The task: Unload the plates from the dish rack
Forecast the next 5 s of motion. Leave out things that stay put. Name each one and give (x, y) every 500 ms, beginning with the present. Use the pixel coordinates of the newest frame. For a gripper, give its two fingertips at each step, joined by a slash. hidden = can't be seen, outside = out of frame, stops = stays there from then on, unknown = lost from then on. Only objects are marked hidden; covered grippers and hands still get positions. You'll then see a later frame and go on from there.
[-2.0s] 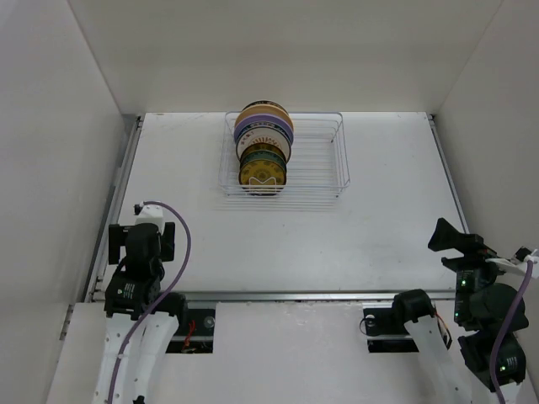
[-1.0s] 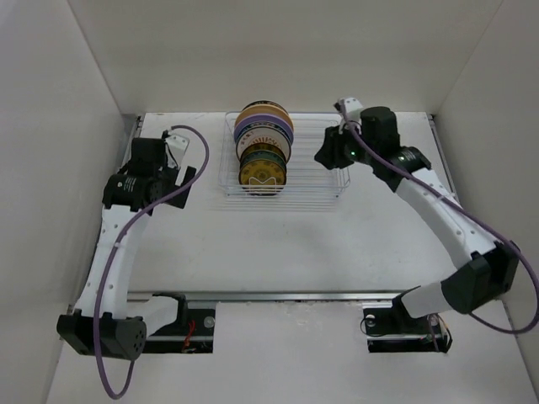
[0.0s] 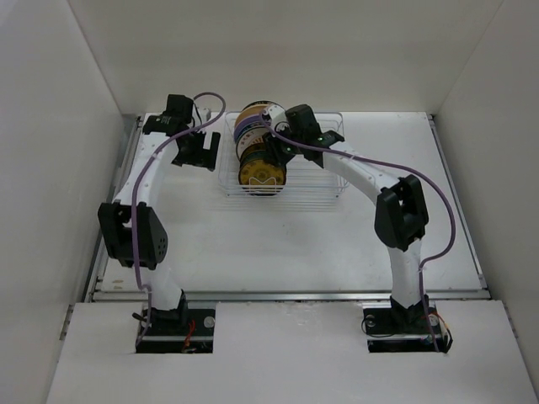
yellow patterned plate: (263, 177) (259, 174) (254, 168) (263, 179) (274, 228) (279, 242) (276, 238) (276, 237) (276, 237) hidden hidden
teal floral plate: (263, 168) (262, 167) (262, 167) (262, 167) (262, 167) (262, 167) (262, 167) (261, 163) (256, 148) (260, 168) (273, 219)
robot's left gripper: (183, 164)/(213, 169) (209, 172)/(231, 171) (220, 173)/(224, 172) (220, 173)/(224, 172) (220, 173)/(226, 172) (220, 174)/(227, 173) (219, 176)/(226, 175) (216, 176)/(224, 175) (222, 177)/(224, 177) stops
robot's right gripper: (265, 159)/(270, 156) (268, 159)/(268, 159) (269, 157)/(269, 157) (281, 124)/(281, 124) (291, 204)/(291, 204) (292, 228)/(302, 225) (286, 159)/(294, 156) (273, 160)/(278, 158) (273, 151)/(273, 151) (284, 132)/(284, 132) (301, 232)/(301, 232)

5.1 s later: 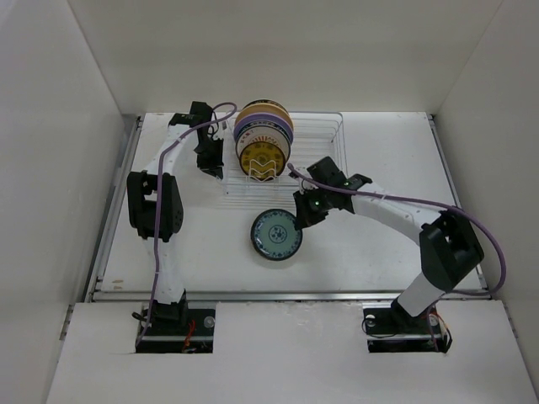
yellow patterned plate: (262, 161) (262, 161) (262, 161) (262, 158) (264, 160) (274, 201) (278, 233) (272, 240) stops
robot's left gripper: (221, 178)/(223, 177) (221, 178)/(223, 177) (221, 177)/(224, 177) (220, 177)/(224, 177) (216, 176)/(218, 176) (230, 179)/(232, 178) (231, 179)/(233, 179) (217, 175)/(231, 175) (247, 125)/(254, 129) (255, 133)/(261, 137) (251, 130)/(262, 138)
robot's right gripper: (296, 228)/(296, 228) (289, 229)/(301, 225) (275, 160)/(290, 151) (268, 156)/(274, 152) (277, 135)/(278, 134) (289, 189)/(290, 189) (286, 236)/(296, 233) (287, 220)/(303, 214) (283, 154)/(299, 151) (314, 154)/(330, 154) (330, 152)/(347, 154)

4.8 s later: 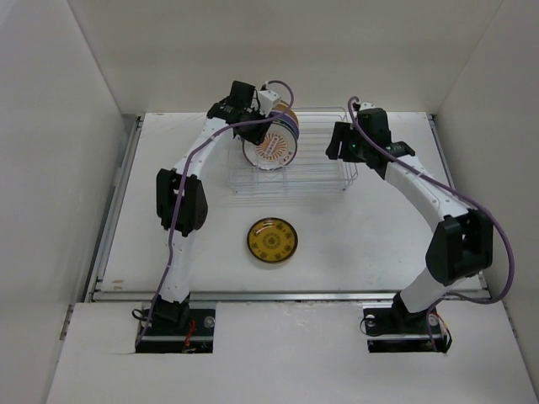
white plate with orange sunburst: (269, 146) (269, 145) (269, 145) (269, 145) (271, 143) (274, 139) (280, 131) (285, 124) (285, 147) (276, 181) (288, 202)
robot's left gripper: (253, 134)/(262, 140) (244, 123)/(256, 132) (248, 128)/(257, 133) (248, 132)/(252, 134) (246, 137)/(248, 139) (249, 141)/(253, 144) (253, 142)/(255, 143) (260, 134)/(262, 135) (260, 135)/(262, 135) (260, 158)/(262, 158) (263, 179)/(265, 180)
robot's right gripper: (327, 151)/(344, 153) (350, 151)/(368, 156) (356, 157)/(372, 161) (351, 164)/(364, 167) (350, 165)/(357, 166) (350, 164)/(357, 166) (350, 164)/(355, 166) stops

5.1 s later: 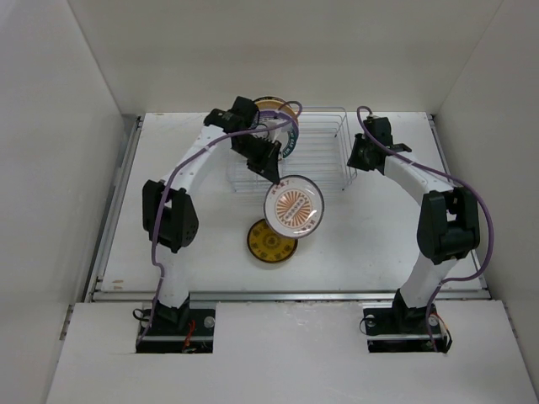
white plate with orange sunburst: (294, 206) (321, 232) (324, 234) stops
white plate with green rim: (269, 139) (269, 139) (269, 139) (269, 139) (269, 139) (269, 139) (269, 139) (271, 137) (274, 131) (279, 123) (283, 137)
robot's left gripper: (279, 183)/(281, 183) (313, 207)/(314, 208) (306, 204)/(315, 211) (306, 187)/(318, 197) (254, 124)/(264, 127) (250, 118)/(259, 124) (248, 128)/(257, 134) (250, 129)/(253, 130) (254, 128)/(257, 129) (258, 122)/(260, 123) (262, 126)/(263, 126)

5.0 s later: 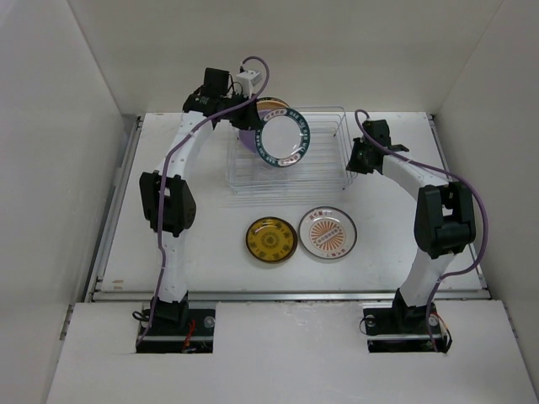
white plate with green rim: (283, 137) (300, 171) (320, 220) (327, 234) (327, 233) (324, 222) (323, 221) (326, 227) (329, 231) stops
robot's left gripper: (262, 126)/(263, 126) (273, 145)/(274, 146) (307, 200)/(308, 201) (317, 217)/(318, 218) (315, 212)/(316, 213) (309, 199)/(310, 200) (307, 198)/(309, 199) (307, 204)/(318, 212) (301, 191)/(315, 201) (248, 111)/(262, 121) (239, 118)/(250, 128)

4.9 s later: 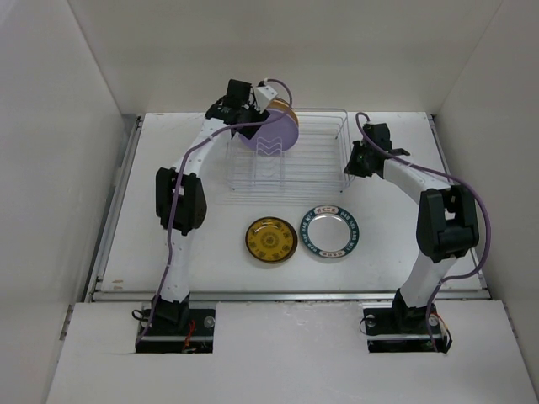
purple plate: (269, 130) (271, 130) (274, 124) (275, 110) (238, 137) (195, 189) (195, 212) stops
tan plate: (269, 124) (269, 124) (269, 124) (269, 124) (269, 124) (269, 124) (269, 124) (269, 124) (269, 116) (234, 125) (211, 130)
robot's left gripper: (240, 119)/(252, 130) (244, 121)/(251, 126) (245, 126)/(247, 127) (245, 110)/(247, 110) (185, 153)/(187, 152) (166, 207)/(168, 206) (167, 228)/(169, 226) (164, 234)/(173, 228) (166, 233)/(174, 227) (164, 231)/(175, 223) (130, 201)/(148, 193)
robot's right gripper: (345, 171)/(346, 171) (345, 170)/(346, 170) (345, 170)/(347, 170) (345, 170)/(347, 170) (340, 164)/(355, 169) (336, 105)/(354, 108) (284, 115)/(298, 114) (284, 114)/(294, 113) (295, 113)/(297, 113) (285, 82)/(285, 82) (231, 161)/(231, 161)

